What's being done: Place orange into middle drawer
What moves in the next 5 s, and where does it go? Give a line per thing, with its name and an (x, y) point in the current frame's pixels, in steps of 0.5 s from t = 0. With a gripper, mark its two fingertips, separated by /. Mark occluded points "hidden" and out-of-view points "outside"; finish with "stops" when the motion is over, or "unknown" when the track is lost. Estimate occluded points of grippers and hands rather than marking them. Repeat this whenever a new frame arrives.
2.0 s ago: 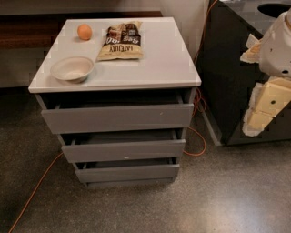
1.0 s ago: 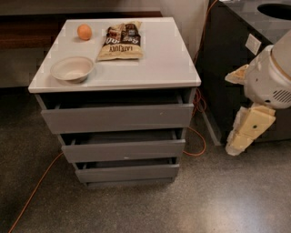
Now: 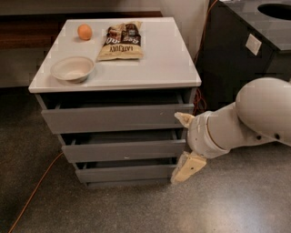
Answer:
robot gripper: (176, 115)/(174, 182) (161, 123)/(159, 186) (146, 129)/(145, 188) (137, 133)/(139, 189) (131, 136)/(136, 190) (127, 138)/(133, 191) (130, 140)/(135, 189) (131, 142)/(137, 187) (131, 141)/(138, 182) (134, 137)/(140, 175) (136, 137)/(140, 167)

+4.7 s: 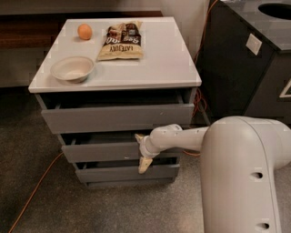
gray middle drawer: (124, 147) (124, 147) (124, 147) (124, 149) (124, 150) (124, 152) (123, 154) (123, 156) stops
robot gripper: (135, 135)/(141, 172) (136, 137)/(139, 165) (136, 139)/(137, 157) (136, 143)/(136, 156) (136, 144)/(136, 158) (136, 148)/(136, 162) (135, 152)/(135, 165) (134, 156)/(134, 169) (132, 159)/(132, 172) stops

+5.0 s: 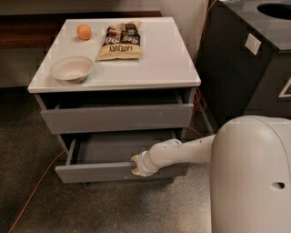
robot gripper: (132, 159)/(132, 172) (132, 159)/(132, 172) (132, 159)/(132, 172) (132, 159)/(132, 172) (132, 159)/(132, 172) (133, 162)/(133, 176) (133, 164)/(133, 177) (133, 165)/(133, 179) stops

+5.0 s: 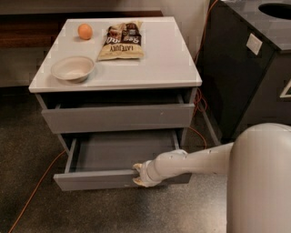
gray middle drawer: (123, 162) (123, 165) (123, 167) (123, 167) (123, 168) (123, 170) stops
robot gripper: (134, 167)/(134, 180) (133, 171)/(133, 185) (133, 174)/(133, 188) (134, 175)/(134, 190) (135, 176)/(133, 211) (128, 180)/(133, 228) (122, 177)/(129, 231) (120, 165)/(125, 222) (118, 150)/(122, 208) (111, 138)/(116, 198) (103, 127)/(110, 189)

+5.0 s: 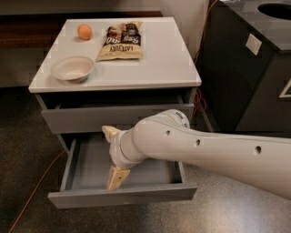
gray middle drawer: (123, 171) (123, 171) (123, 171) (123, 171) (123, 171) (123, 171) (123, 171) (122, 186) (122, 192) (122, 194) (123, 200)
orange: (85, 32) (85, 32) (85, 32) (85, 32) (85, 32) (85, 32) (85, 32) (82, 39) (81, 42) (81, 43) (79, 47)
robot gripper: (103, 127)/(110, 189) (104, 120)/(110, 183) (108, 101)/(110, 166) (112, 76)/(108, 138) (110, 62)/(104, 122) (110, 50)/(102, 108) (114, 40)/(104, 96) (114, 40)/(104, 96) (114, 40)/(104, 96) (111, 37)/(99, 85) (105, 32)/(91, 68)

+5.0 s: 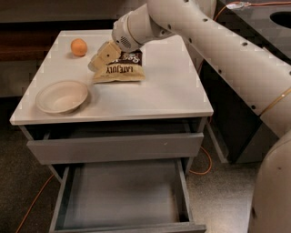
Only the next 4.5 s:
robot gripper: (105, 32)/(91, 68) (105, 32)/(90, 67) (98, 30)/(84, 62) (90, 30)/(76, 58) (83, 34)/(70, 59) (82, 37)/(72, 58) (78, 42)/(73, 53) (75, 43)/(71, 49) (74, 43)/(69, 49) (73, 44)/(67, 50)

